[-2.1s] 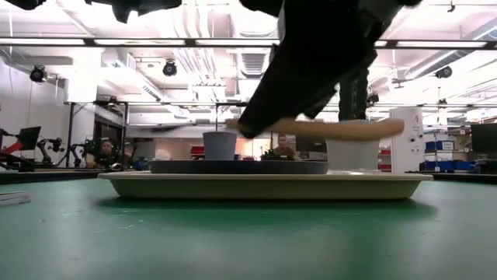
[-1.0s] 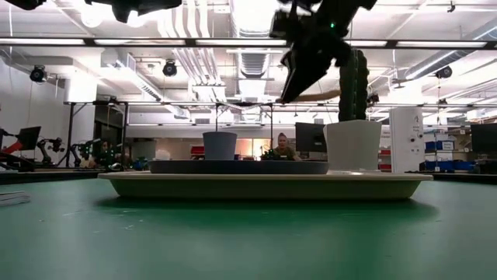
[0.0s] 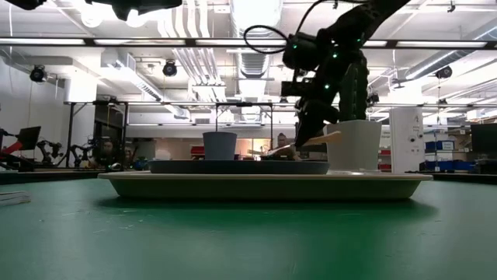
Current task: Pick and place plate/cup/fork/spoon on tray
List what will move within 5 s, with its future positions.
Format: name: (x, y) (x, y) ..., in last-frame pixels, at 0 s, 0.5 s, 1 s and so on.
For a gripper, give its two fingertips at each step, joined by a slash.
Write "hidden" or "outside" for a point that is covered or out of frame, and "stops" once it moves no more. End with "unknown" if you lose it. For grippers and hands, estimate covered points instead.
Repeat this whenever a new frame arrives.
fork with wooden handle: (297, 145) (294, 155) hidden hidden hidden hidden hidden hidden hidden hidden hidden
robot's left gripper: (176, 3)/(177, 2) (176, 3)/(177, 2) (176, 3)/(177, 2) (176, 4)/(177, 3) (176, 4)/(177, 3) (176, 4)/(177, 3) (175, 17)/(176, 17) (139, 34)/(135, 33) (124, 19)/(120, 18) (116, 9)/(111, 8) (109, 12)/(105, 10)
robot's right gripper: (289, 132)/(289, 131) (278, 143)/(277, 143) (281, 148)/(281, 148) (282, 160)/(282, 158) (284, 155)/(283, 153) (276, 132)/(275, 131) (271, 115)/(270, 114) (314, 54)/(312, 56) (364, 37)/(361, 40) (379, 46)/(377, 48) (388, 45)/(385, 47)

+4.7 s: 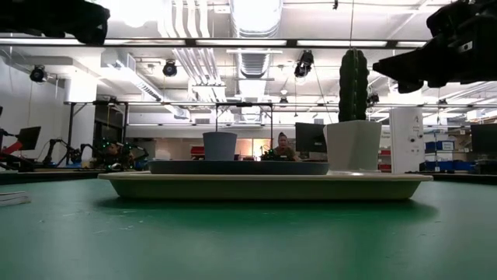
robot's left gripper: (113, 20)/(109, 18) (108, 18)/(104, 16) (104, 38)/(100, 36) (103, 44)/(99, 42) (105, 60)/(101, 57) (108, 63)/(104, 60) (115, 72)/(112, 70) (115, 79)/(112, 77) (115, 86)/(112, 84) (115, 94)/(112, 92) (115, 100)/(111, 99)
robot's right gripper: (382, 45)/(379, 48) (392, 49)/(389, 51) (398, 48)/(396, 50) (398, 51)/(395, 53) (395, 65)/(392, 66) (392, 73)/(389, 75) stops

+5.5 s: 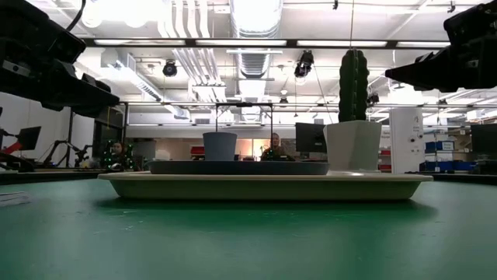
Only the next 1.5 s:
robot's left gripper: (114, 107)/(111, 106) (113, 113)/(110, 112) (113, 117)/(109, 116) (113, 118)/(109, 117)

